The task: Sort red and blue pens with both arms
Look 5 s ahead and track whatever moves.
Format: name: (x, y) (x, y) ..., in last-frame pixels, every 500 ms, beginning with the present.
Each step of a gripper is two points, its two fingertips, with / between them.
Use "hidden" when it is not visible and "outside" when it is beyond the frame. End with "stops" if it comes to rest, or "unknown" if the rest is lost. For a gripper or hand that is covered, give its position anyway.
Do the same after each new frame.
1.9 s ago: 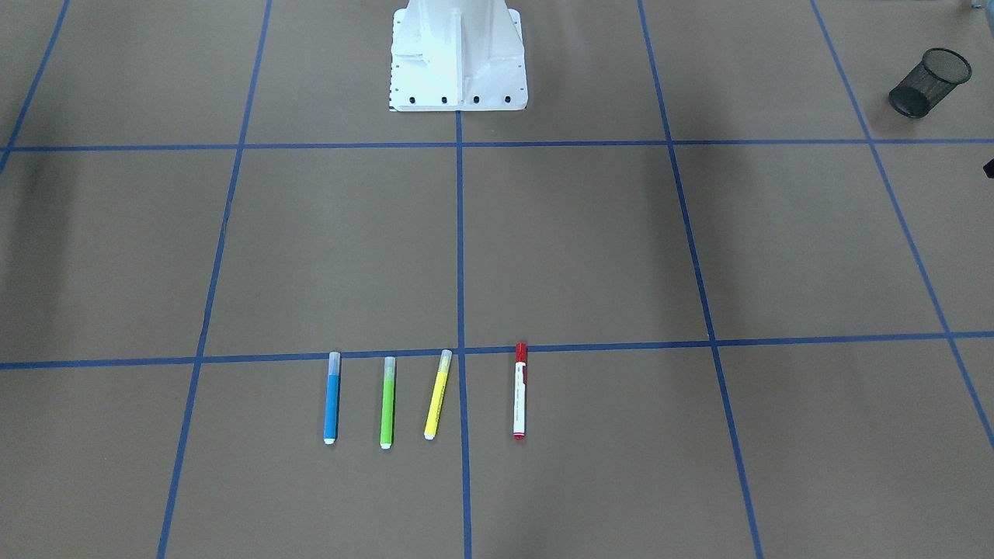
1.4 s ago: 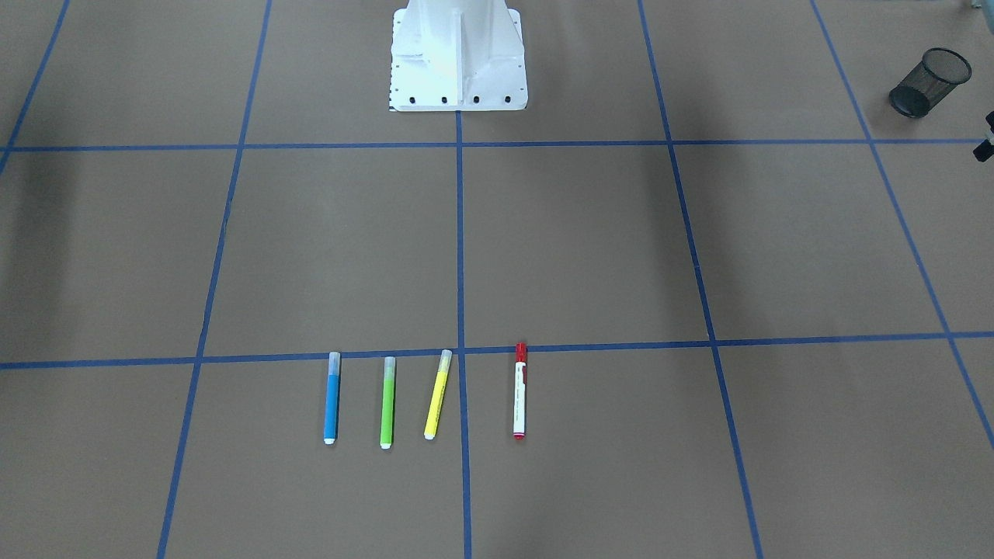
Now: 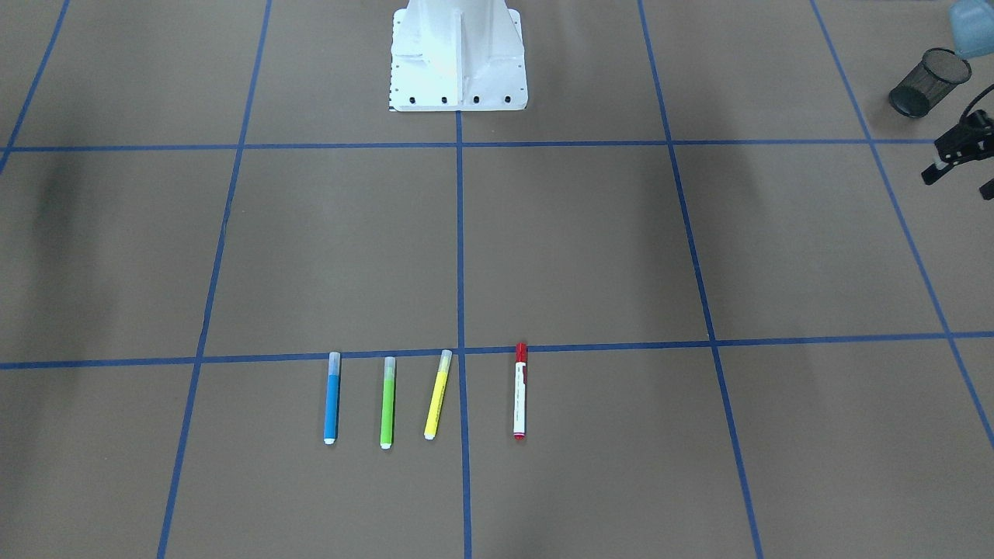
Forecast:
red and white marker: (520, 391) (520, 391) (520, 391) (520, 391) (520, 391) (522, 391) (523, 390) (523, 390) (533, 389) (673, 383) (814, 377)
robot's left gripper: (984, 192)/(930, 177) (859, 242)/(805, 224) (690, 306)/(634, 293) (583, 358)/(525, 349) (565, 375)/(512, 367) (553, 368)/(508, 360) (544, 363)/(506, 356) (529, 360)/(518, 359) (541, 360)/(531, 358) (650, 378)/(640, 377) (829, 374)/(818, 374)
robot's right gripper: outside (1, 252)/outside (7, 251)/outside (9, 248)/outside (11, 248)/outside (17, 247)/outside stops

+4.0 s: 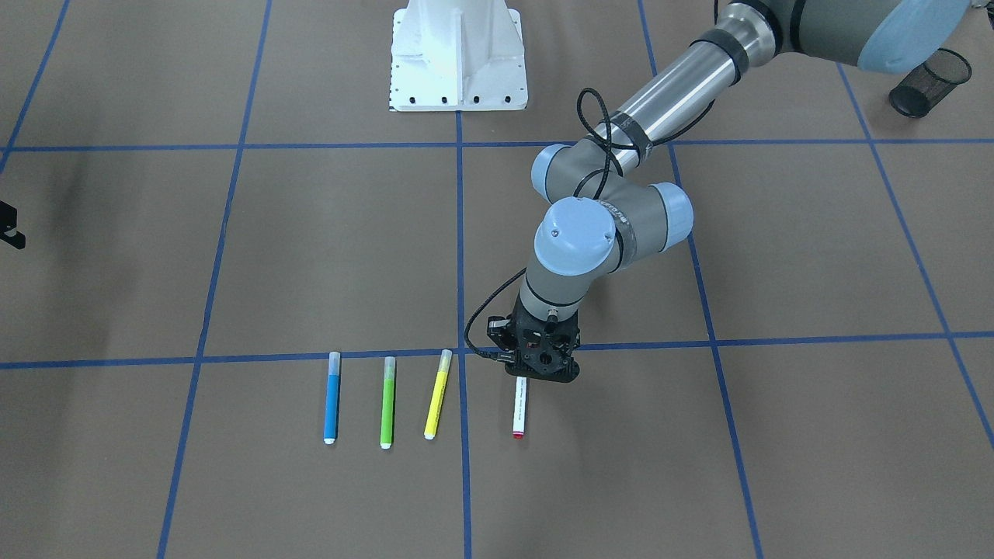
red and white marker: (520, 390) (661, 384) (801, 377) (941, 371) hidden hidden hidden hidden (989, 39) (979, 40) (966, 42)
robot's left gripper: (536, 359)/(526, 358) (636, 375)/(625, 375) (812, 378)/(801, 377) (954, 326)/(943, 327) outside outside outside outside outside outside (965, 2)/(963, 8)
robot's right gripper: (24, 247)/outside (24, 248)/outside (24, 248)/outside (34, 250)/outside (61, 258)/outside (93, 260)/(33, 267) (115, 262)/(56, 267) (126, 266)/(67, 270) stops

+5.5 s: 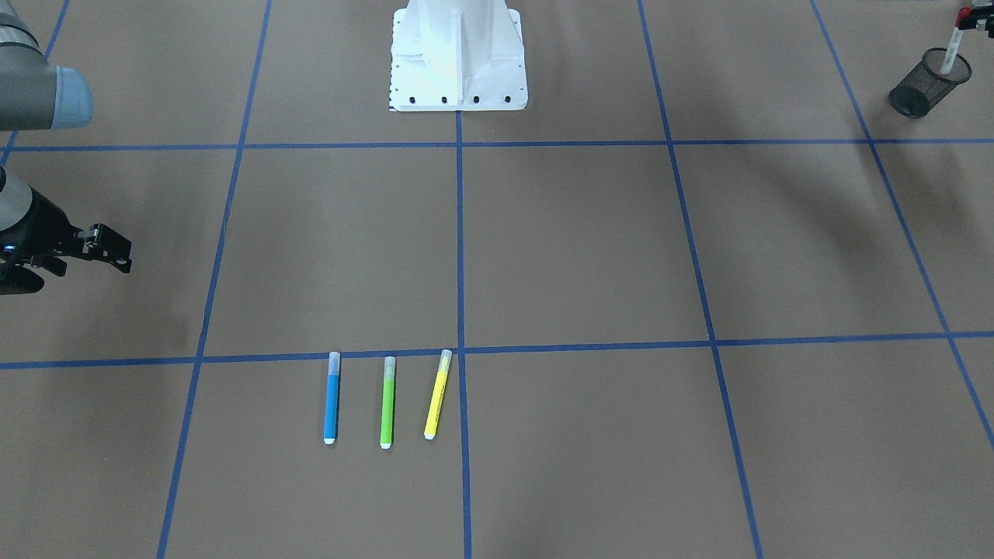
red and white marker: (954, 43) (941, 60) (929, 75) stops
robot's left gripper: (962, 11)/(960, 17) (977, 30)/(970, 51) outside outside outside outside stops
robot's right gripper: (130, 271)/(70, 275) (152, 275)/(93, 279) (261, 291)/(205, 290) (313, 336)/(256, 332) (330, 374)/(280, 369) (350, 374)/(306, 370) (350, 375)/(316, 371) (345, 373)/(318, 371) (348, 370)/(324, 367) (342, 367)/(332, 366) (272, 359)/(262, 357)

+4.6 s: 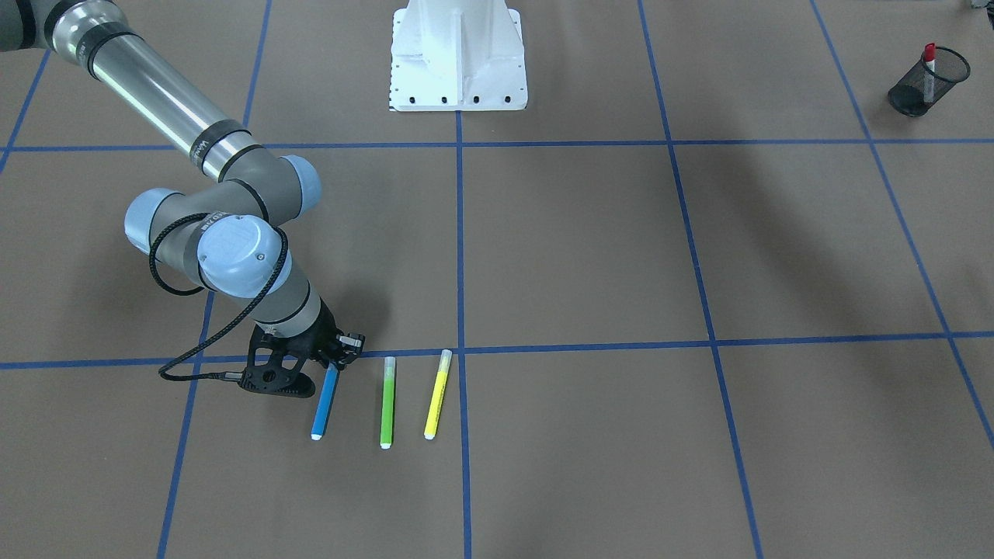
robot's left gripper: outside outside outside outside outside outside outside/(978, 253) outside/(963, 261) stops
robot's right gripper: (337, 366)/(326, 365) (227, 358)/(218, 356) (29, 343)/(18, 343) outside outside outside outside outside outside outside outside

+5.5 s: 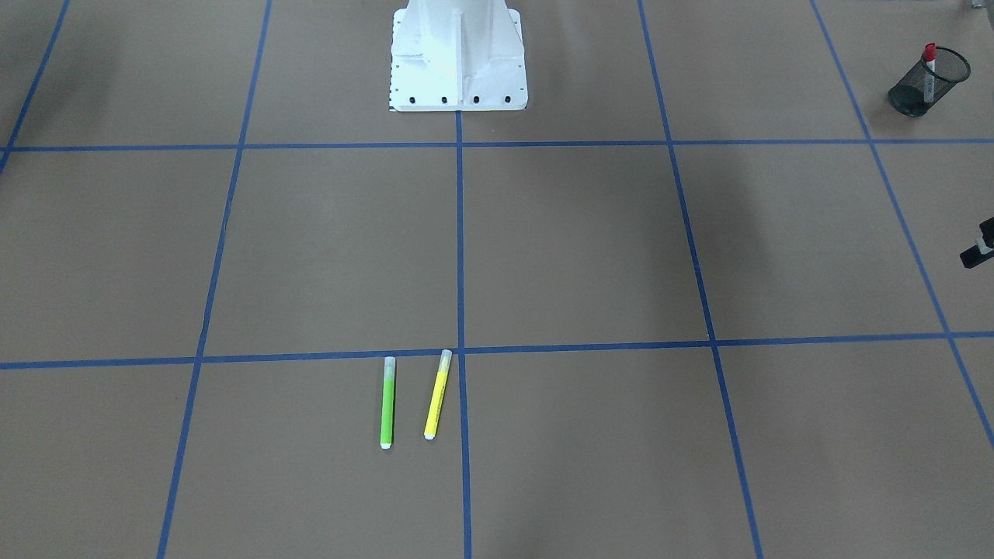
robot's left gripper: outside/(971, 260) outside/(973, 260) outside/(976, 255) outside/(986, 248) outside/(985, 238) outside/(981, 225) outside/(990, 216) outside/(986, 205) outside/(979, 193) stops

